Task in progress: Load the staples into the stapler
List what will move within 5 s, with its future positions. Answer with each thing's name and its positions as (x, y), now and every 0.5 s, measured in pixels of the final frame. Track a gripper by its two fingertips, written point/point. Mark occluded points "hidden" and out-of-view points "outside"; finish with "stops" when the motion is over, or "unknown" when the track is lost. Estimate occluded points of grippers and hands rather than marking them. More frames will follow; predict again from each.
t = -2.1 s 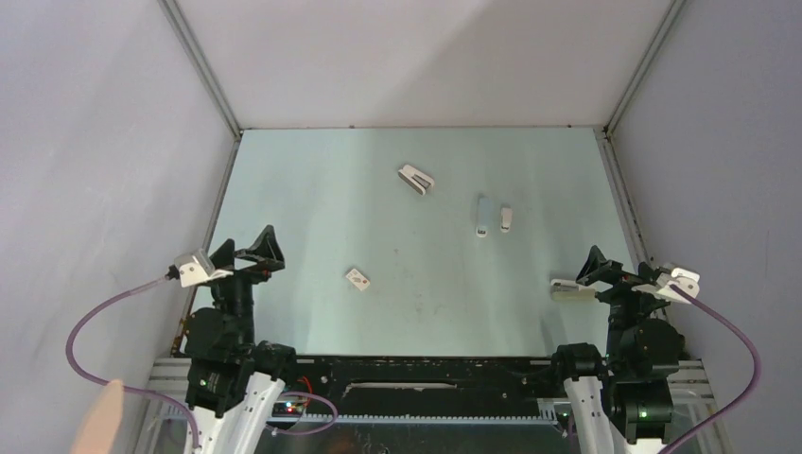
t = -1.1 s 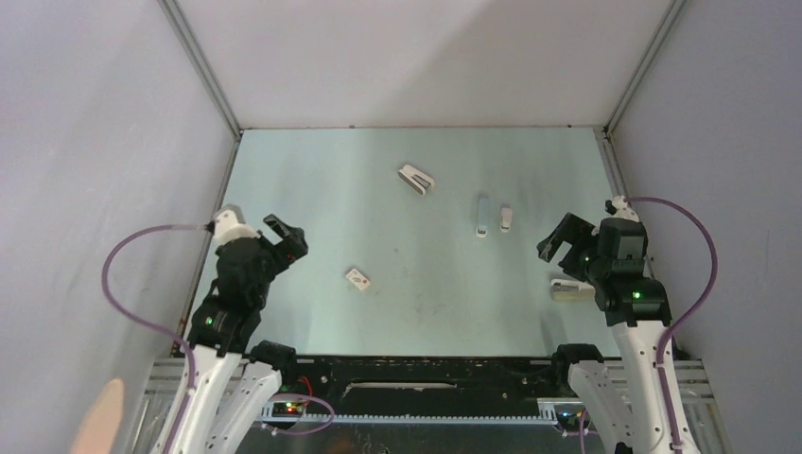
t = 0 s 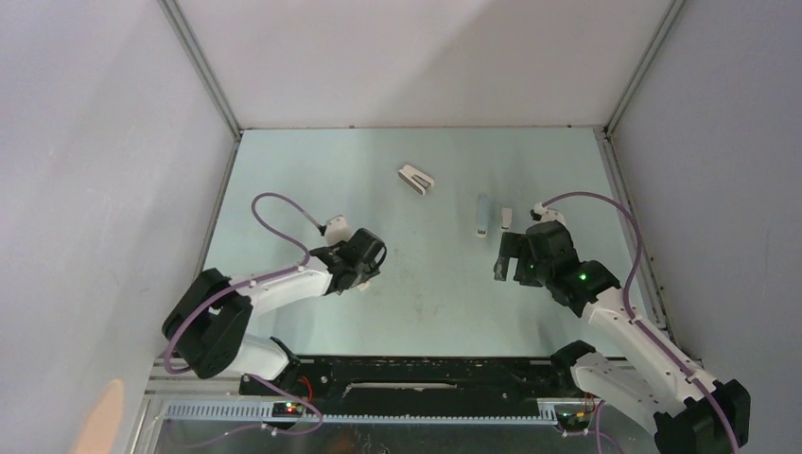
white staple box sleeve: (358, 278) (361, 281) (399, 276) (403, 276) hidden hidden hidden hidden hidden hidden hidden
robot's left gripper: (349, 277)/(369, 267) (355, 277)/(367, 273) (414, 268)/(426, 273) (404, 260)/(422, 275) (399, 267)/(413, 279) (416, 278)/(423, 286) (411, 279)/(426, 296) (414, 282)/(423, 294) stops
robot's right gripper: (496, 268)/(532, 272) (487, 269)/(523, 271) (475, 277)/(507, 278) (467, 271)/(494, 274) (457, 268)/(482, 271) (461, 263)/(482, 267) (450, 266)/(465, 273) (430, 269)/(439, 273) (422, 271)/(429, 275) (417, 276)/(423, 279) (414, 279)/(420, 283)

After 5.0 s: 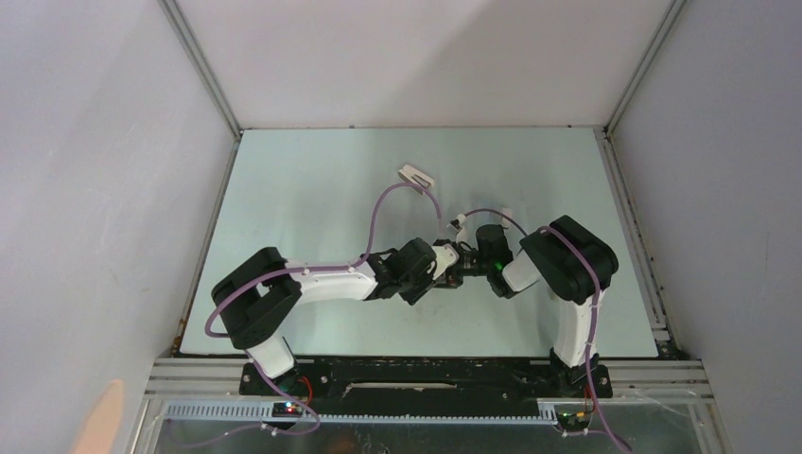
robot's left gripper: (416, 285)/(423, 293) (414, 280)/(425, 294) (395, 283)/(410, 300) (394, 289)/(407, 305) (397, 295)/(405, 303) (399, 296)/(405, 303) (395, 290)/(410, 308) (362, 248)/(397, 262) (292, 244)/(331, 239) (281, 250)/(321, 247) (279, 249)/(320, 247)
robot's right gripper: (414, 279)/(420, 283) (413, 281)/(418, 285) (421, 280)/(424, 282) (417, 281)/(419, 282) (418, 283)/(418, 283) (426, 279)/(426, 279) (442, 271)/(445, 272) (461, 251)/(487, 255) (543, 264)/(574, 288) (562, 279)/(582, 309) (559, 273)/(571, 292)

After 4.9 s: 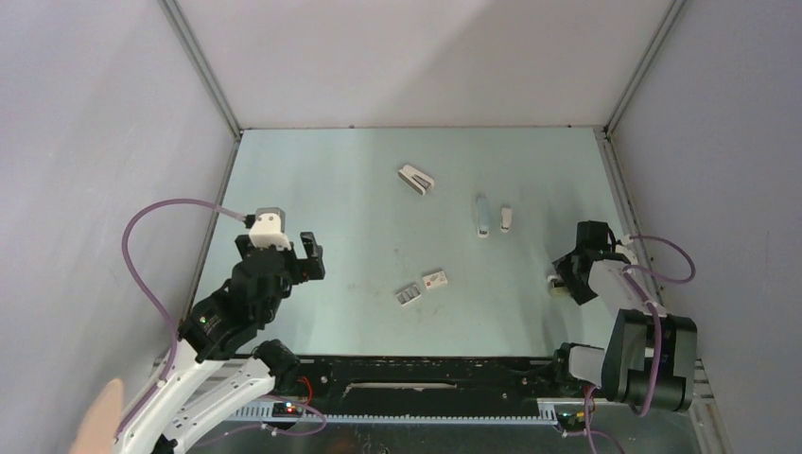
olive and white stapler: (568, 283) (509, 264) (468, 262) (433, 262) (415, 259) (416, 257) (419, 256) (425, 260) (424, 265) (419, 257) (415, 246)
robot's left gripper: (279, 249)/(320, 247) (288, 248)/(327, 247) (329, 251)/(362, 249) (363, 250)/(389, 244) (390, 244)/(404, 241) (403, 244)/(407, 244) (406, 240)/(410, 244) (415, 244)/(416, 250) (417, 250)/(417, 258) (404, 243)/(414, 261) (399, 251)/(412, 257)
robot's right gripper: (559, 274)/(573, 295) (500, 262)/(515, 268) (459, 266)/(473, 262) (420, 267)/(433, 258) (404, 265)/(416, 255) (405, 265)/(417, 255) (428, 255)/(447, 237) (431, 277)/(435, 259) (434, 277)/(434, 270) (427, 270)/(430, 263) (422, 260)/(428, 255)

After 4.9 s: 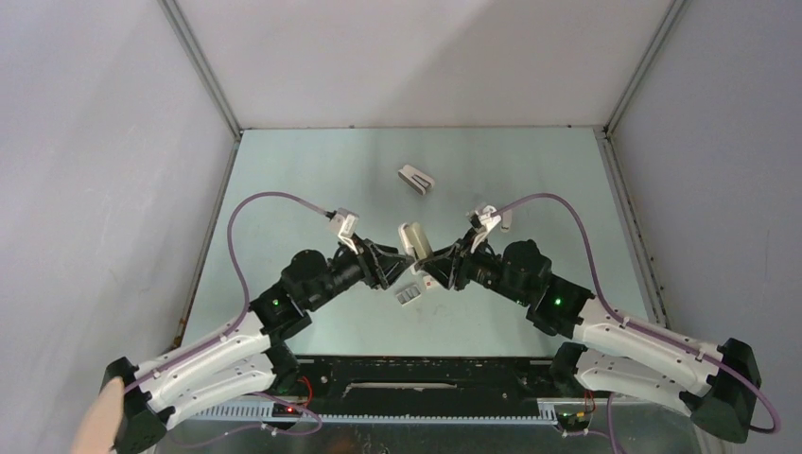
olive and white stapler: (415, 246) (417, 245) (420, 245) (425, 250) (428, 259) (425, 257) (411, 250) (404, 242) (415, 238) (416, 240) (400, 245)
robot's left gripper: (399, 250)/(413, 257) (407, 254)/(416, 258) (416, 253)/(416, 253) (405, 259)/(405, 259) (405, 267)/(405, 267) (399, 264)/(399, 264) (385, 260)/(385, 260) (391, 259)/(391, 259) (410, 260)/(410, 260) (412, 263)/(412, 263) (361, 260)/(385, 260)
robot's right gripper: (421, 261)/(427, 256) (423, 261)/(430, 256) (424, 262)/(432, 257) (448, 248)/(454, 244) (454, 258)/(459, 254) (448, 258)/(453, 254) (439, 243)/(456, 234) (414, 256)/(438, 245) (405, 247)/(425, 241) (409, 241)/(415, 240) (412, 242)/(418, 239)

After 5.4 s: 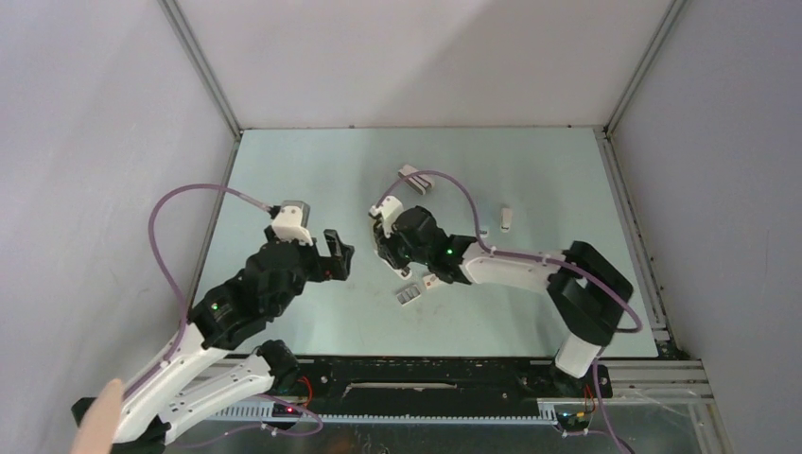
white stapler: (416, 179) (416, 179) (416, 179) hidden (416, 179) (416, 179) hidden hidden hidden (441, 248) (431, 243)
robot's left gripper: (313, 244)/(351, 247) (289, 245)/(329, 247) (284, 243)/(323, 241) (282, 242)/(321, 241) (282, 242)/(321, 239) (282, 242)/(320, 238) (283, 242)/(321, 238) (285, 242)/(322, 238) (299, 241)/(333, 237) (334, 250)/(361, 245) (385, 246)/(406, 243)
robot's right gripper: (382, 251)/(386, 247) (374, 261)/(378, 256) (370, 265)/(378, 253) (371, 251)/(389, 229) (416, 197)/(435, 186) (418, 186)/(431, 180) (415, 187)/(421, 184) (418, 188)/(418, 188) (436, 227)/(436, 227) (453, 268)/(453, 268) (437, 264)/(437, 264)

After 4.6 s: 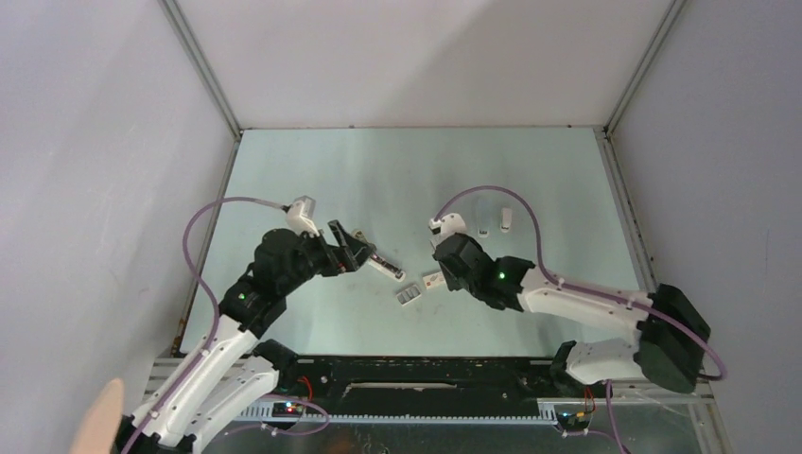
white stapler: (441, 248) (429, 242) (425, 238) (417, 238) (416, 247) (424, 261) (426, 267) (437, 269) (440, 268) (438, 268) (432, 263)
robot's left gripper: (348, 250)/(374, 246) (397, 247)/(416, 245) (420, 247)/(431, 247) (416, 242)/(422, 243) (414, 246)/(419, 252) (426, 261)/(428, 270) (427, 267)/(428, 277) (414, 274)/(417, 284) (415, 276)/(420, 287) (413, 277)/(418, 287) (404, 273)/(410, 281)
robot's right gripper: (449, 268)/(449, 268) (433, 262)/(433, 262) (426, 262)/(426, 262) (415, 268)/(428, 260) (433, 269)/(448, 252) (427, 293)/(432, 273) (430, 291)/(430, 280) (455, 280)/(456, 269) (458, 272)/(460, 262) (457, 268)/(458, 260) (459, 255)/(464, 238)

